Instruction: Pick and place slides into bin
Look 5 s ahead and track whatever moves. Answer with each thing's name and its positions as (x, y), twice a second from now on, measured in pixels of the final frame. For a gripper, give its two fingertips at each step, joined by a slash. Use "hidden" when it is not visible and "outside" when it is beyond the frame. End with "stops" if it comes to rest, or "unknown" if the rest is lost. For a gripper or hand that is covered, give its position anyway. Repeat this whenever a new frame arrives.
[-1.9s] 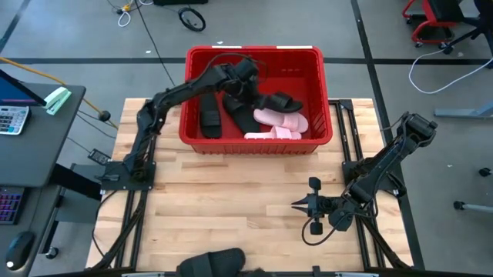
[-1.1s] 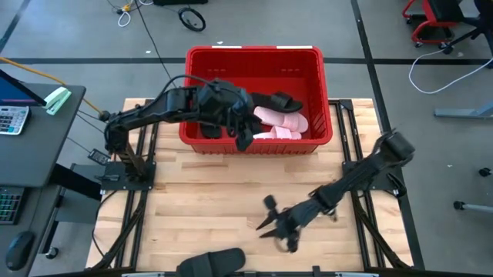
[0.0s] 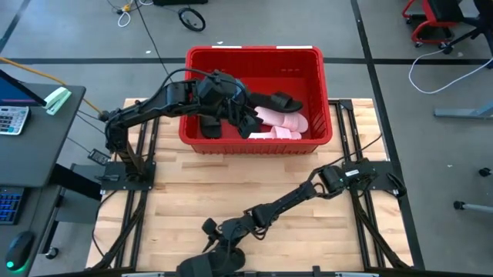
robot's left gripper: (257, 114)/(263, 120) (258, 118)/(263, 124) (259, 118)/(264, 124) (261, 116)/(266, 122) (260, 116)/(265, 123) (261, 115)/(266, 122) (261, 114)/(266, 121) (254, 130)/(259, 137) (205, 197)/(213, 206) (185, 225)/(193, 229) (187, 238)/(195, 241)
robot's right gripper: (209, 260)/(203, 252) (209, 258)/(203, 251) (208, 259)/(202, 252) (204, 256)/(204, 256) (209, 245)/(209, 245) (219, 257)/(217, 256) (211, 262)/(201, 253) (216, 252)/(207, 241) (244, 235)/(237, 225) (238, 223)/(232, 213) (235, 218)/(230, 208)

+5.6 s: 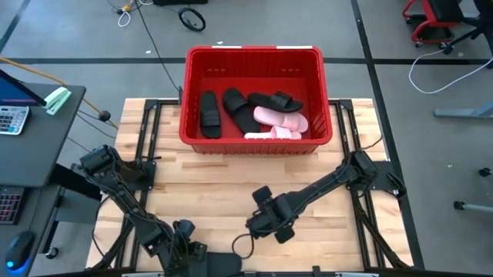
black slide sandal: (209, 264) (206, 267) (206, 269) (206, 267) (210, 266) (213, 264) (217, 262) (224, 262) (232, 260) (246, 255) (264, 250)
robot's left gripper: (194, 251)/(202, 253) (195, 248)/(202, 250) (203, 255)/(209, 259) outside outside (190, 272)/(198, 273) (197, 266)/(205, 267) (208, 264)/(216, 265) (218, 263)/(223, 264) (230, 257)/(234, 259) (251, 246)/(254, 249)
robot's right gripper: (271, 219)/(266, 209) (259, 213)/(256, 202) (267, 231)/(262, 219) (284, 222)/(280, 210) stops

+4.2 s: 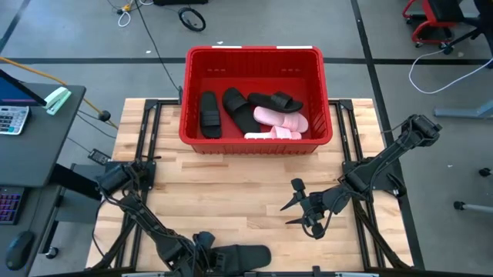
black slide sandal: (236, 259) (253, 253) (269, 244) (279, 222) (290, 176) (283, 135) (276, 93) (271, 87) (267, 89) stops
robot's left gripper: (221, 261)/(226, 262) (237, 253)/(241, 255) (260, 242)/(262, 244) (271, 230)/(271, 230) (282, 166)/(282, 166) (272, 83)/(272, 83) (265, 81)/(265, 81) (264, 84)/(265, 83) (264, 79)/(266, 76) (282, 63)/(281, 64) (293, 82)/(291, 85)
robot's right gripper: (286, 223)/(281, 211) (286, 223)/(281, 211) (286, 223)/(281, 211) (291, 226)/(286, 214) (315, 230)/(308, 216) (312, 224)/(307, 210) (307, 207)/(306, 194) (308, 206)/(306, 192) (309, 204)/(307, 191) (315, 193)/(315, 180) (333, 187)/(329, 174)

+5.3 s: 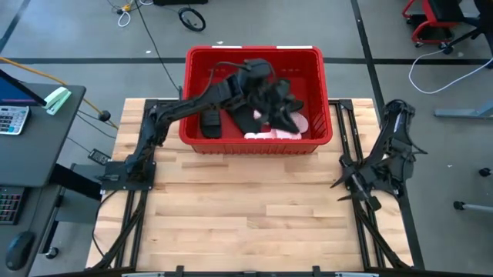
robot's left gripper: (297, 129)/(296, 130) (281, 152)/(281, 154) (252, 152)/(252, 155) (187, 123)/(188, 126) (185, 125)/(185, 128) (187, 123)/(187, 126) (190, 115)/(191, 118) (190, 115)/(190, 117) (190, 116)/(191, 119) (177, 112)/(177, 115) (155, 106)/(155, 107)
robot's right gripper: (337, 201)/(331, 189) (344, 189)/(336, 178) (341, 190)/(334, 178) (329, 184)/(326, 171) (326, 187)/(323, 175) (324, 173)/(323, 161) (315, 166)/(315, 154) (309, 163)/(309, 153) (318, 165)/(316, 154) (315, 169)/(312, 158) (315, 169)/(312, 158)

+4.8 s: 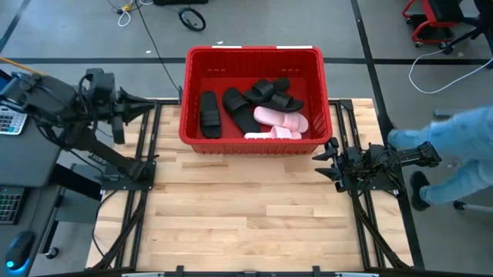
robot's left gripper: (157, 106)/(158, 108) (149, 105)/(149, 107) (189, 137)/(189, 138) (193, 146)/(193, 147) (193, 150)/(193, 151) stops

